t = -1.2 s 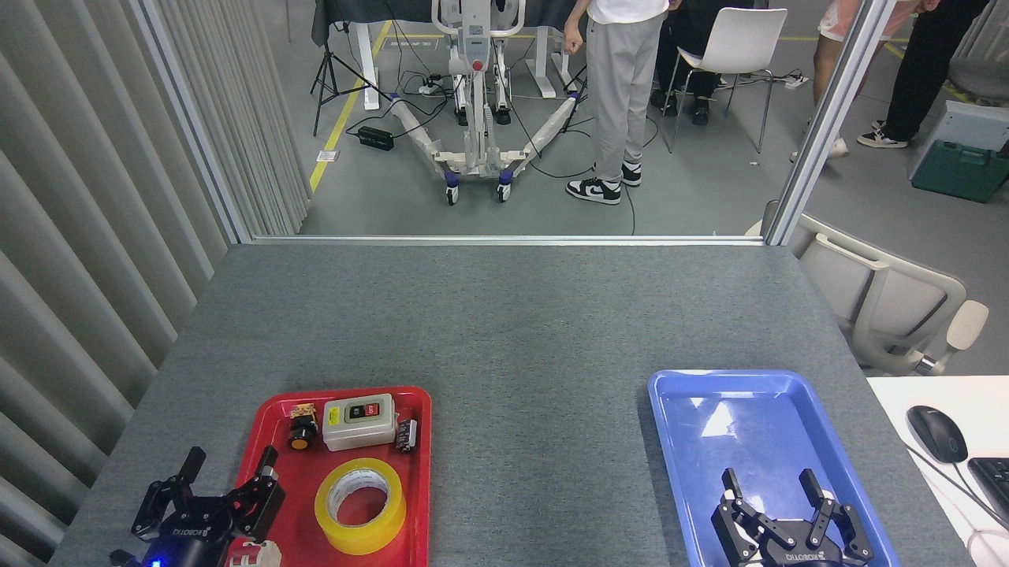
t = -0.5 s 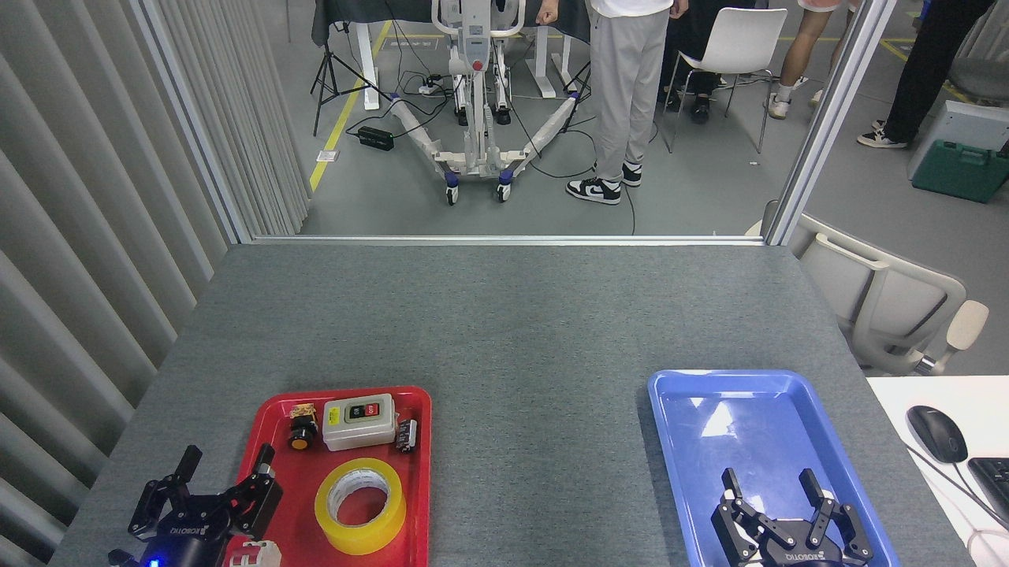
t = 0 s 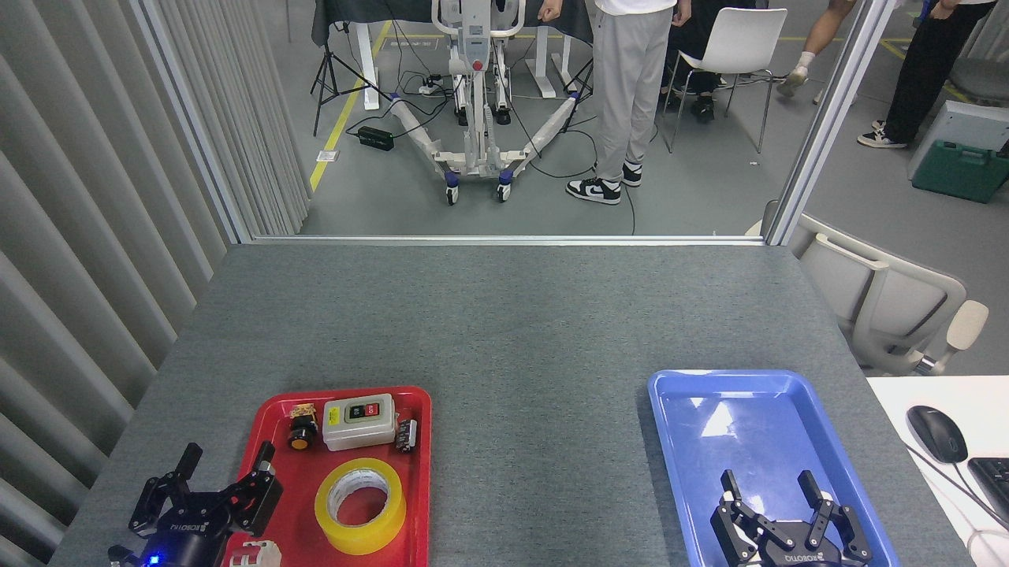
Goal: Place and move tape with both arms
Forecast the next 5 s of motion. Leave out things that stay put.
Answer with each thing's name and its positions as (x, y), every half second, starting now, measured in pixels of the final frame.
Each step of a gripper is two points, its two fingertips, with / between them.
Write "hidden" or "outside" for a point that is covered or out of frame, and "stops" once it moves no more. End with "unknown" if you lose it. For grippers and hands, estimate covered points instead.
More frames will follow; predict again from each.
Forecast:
yellow tape roll: (360, 506) (360, 506) (360, 506) (360, 506) (360, 506) (360, 506) (363, 509) (442, 438) (565, 446) (604, 450) (610, 466)
robot's left gripper: (198, 440)/(265, 438) (227, 418)/(288, 419) (260, 440)/(314, 457) (283, 464)/(334, 476) (295, 484)/(345, 493) (317, 492)/(350, 494) (338, 512)/(338, 512) (427, 414)/(427, 414) (569, 445)/(569, 445) (604, 435)/(604, 435) (608, 465)/(608, 465)
robot's right gripper: (800, 471)/(728, 472) (798, 473)/(726, 474) (798, 473)/(726, 474) (798, 474)/(726, 474) (798, 478)/(726, 478) (791, 480)/(720, 481) (790, 480)/(718, 481) (787, 480)/(715, 482) (720, 478)/(662, 512) (685, 497)/(638, 551) (679, 469)/(630, 520)

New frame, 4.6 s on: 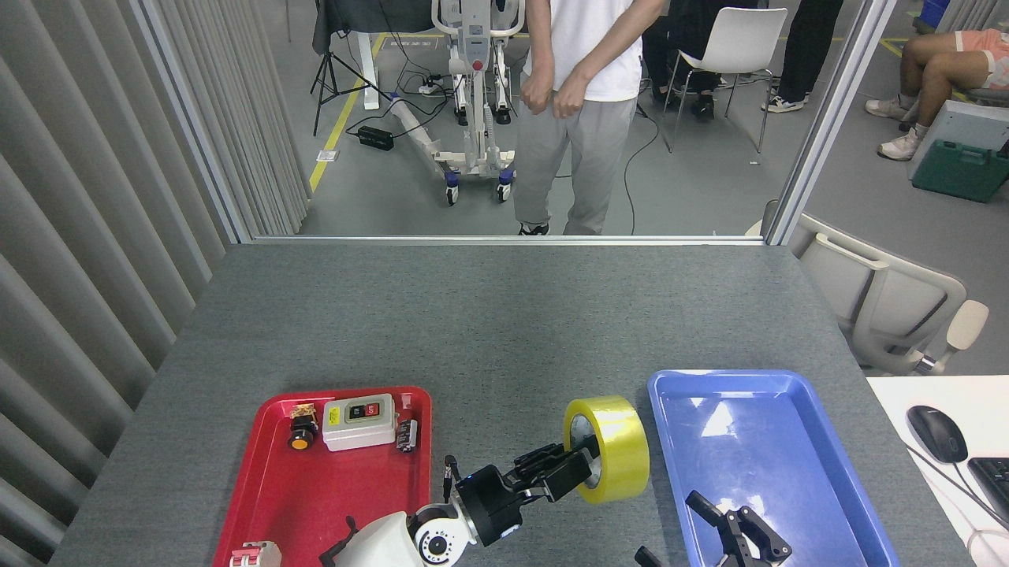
yellow tape roll: (607, 449) (611, 471) (613, 489) (638, 493) (701, 483) (757, 469) (775, 469) (754, 474) stops
robot's left gripper: (602, 435)/(602, 435) (610, 469)/(610, 469) (609, 470)/(611, 471) (593, 464)/(615, 480) (429, 391)/(460, 390) (224, 437)/(291, 434) (236, 444)/(302, 441) stops
robot's right gripper: (687, 495)/(639, 548) (665, 472)/(618, 526) (623, 497)/(594, 538) (608, 512)/(605, 516) (642, 502)/(642, 502) (744, 446)/(739, 446) (769, 472)/(710, 472) (788, 448)/(724, 448) (807, 425)/(737, 429) (792, 437)/(721, 441) (786, 449)/(716, 450)

